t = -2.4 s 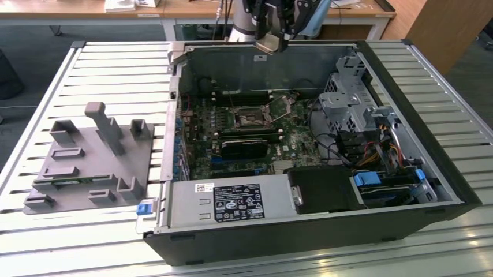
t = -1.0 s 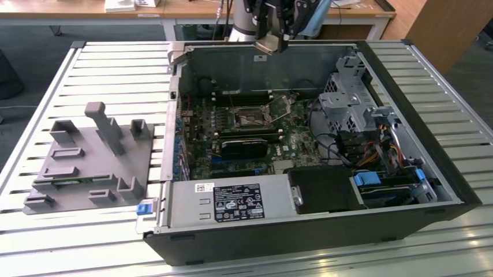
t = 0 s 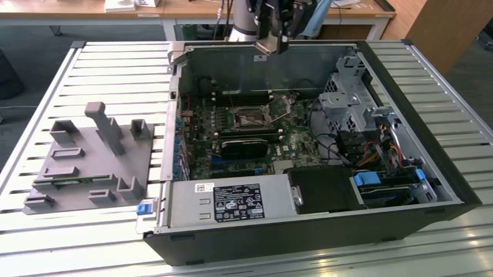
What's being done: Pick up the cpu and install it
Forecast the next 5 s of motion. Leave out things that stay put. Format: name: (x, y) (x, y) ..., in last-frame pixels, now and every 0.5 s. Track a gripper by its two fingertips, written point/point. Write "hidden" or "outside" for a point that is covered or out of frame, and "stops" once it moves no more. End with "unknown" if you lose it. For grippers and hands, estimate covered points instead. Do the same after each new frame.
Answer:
silver square CPU: (268, 45) (268, 46) (267, 47) (267, 48) (267, 49) (266, 51) (264, 52) (263, 55) (262, 57) (260, 59) (260, 63)
gripper: (279, 60)/(263, 48) (279, 61)/(264, 49) (278, 62)/(265, 50) (277, 64)/(266, 51) (276, 66)/(266, 52) (274, 67)/(266, 53) (273, 69)/(267, 55) (272, 72)/(267, 58) (267, 73)/(263, 59) (266, 76)/(261, 62) (265, 80)/(260, 66)

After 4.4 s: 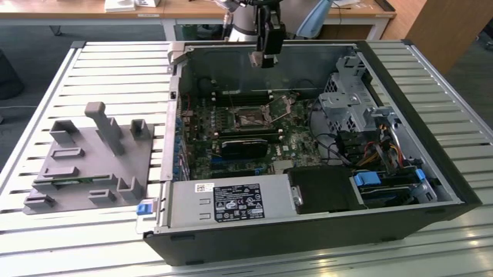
silver square CPU: (260, 58) (260, 62) (260, 66) (260, 68) (259, 69) (259, 71) (259, 72) (259, 73) stops
gripper: (266, 75)/(262, 62) (265, 79)/(260, 65) (264, 83)/(260, 69) (263, 85)/(261, 71) (263, 86)/(261, 72) (263, 87)/(260, 73) (263, 88)/(260, 74) (263, 88)/(260, 74) stops

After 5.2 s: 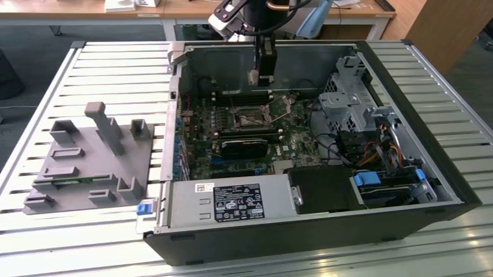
silver square CPU: (259, 77) (259, 78) (258, 79) (258, 81) (258, 83) (257, 87) (257, 89) (256, 92) (254, 94) (254, 97) (253, 99)
gripper: (262, 92)/(260, 78) (262, 93)/(260, 79) (262, 94)/(260, 80) (262, 96)/(259, 82) (262, 99)/(259, 85) (261, 101)/(258, 88) (261, 104)/(257, 90) (259, 106)/(256, 92) (258, 108)/(254, 94) (257, 111)/(254, 97) (256, 114)/(254, 100)

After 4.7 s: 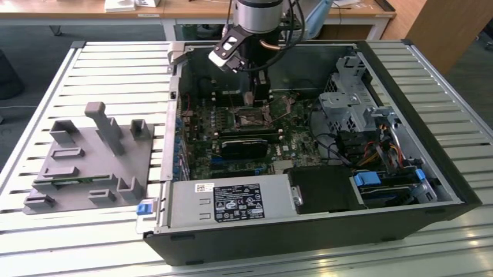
silver square CPU: (253, 98) (253, 100) (252, 103) (251, 106) (251, 108) (251, 110) (251, 112) (251, 113) stops
gripper: (257, 112)/(254, 99) (256, 115)/(253, 101) (255, 118)/(252, 105) (254, 121)/(252, 107) (254, 123)/(251, 109) (254, 124)/(251, 111) (254, 125)/(251, 112) stops

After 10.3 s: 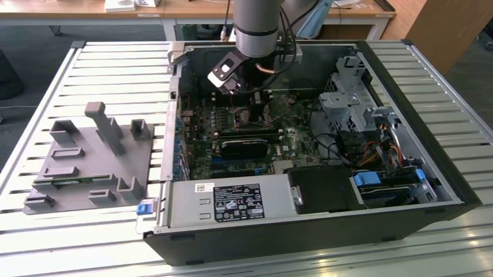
gripper: (253, 126)/(251, 112) (252, 122)/(251, 115) (252, 119)/(252, 117) (252, 118)/(252, 117) stops

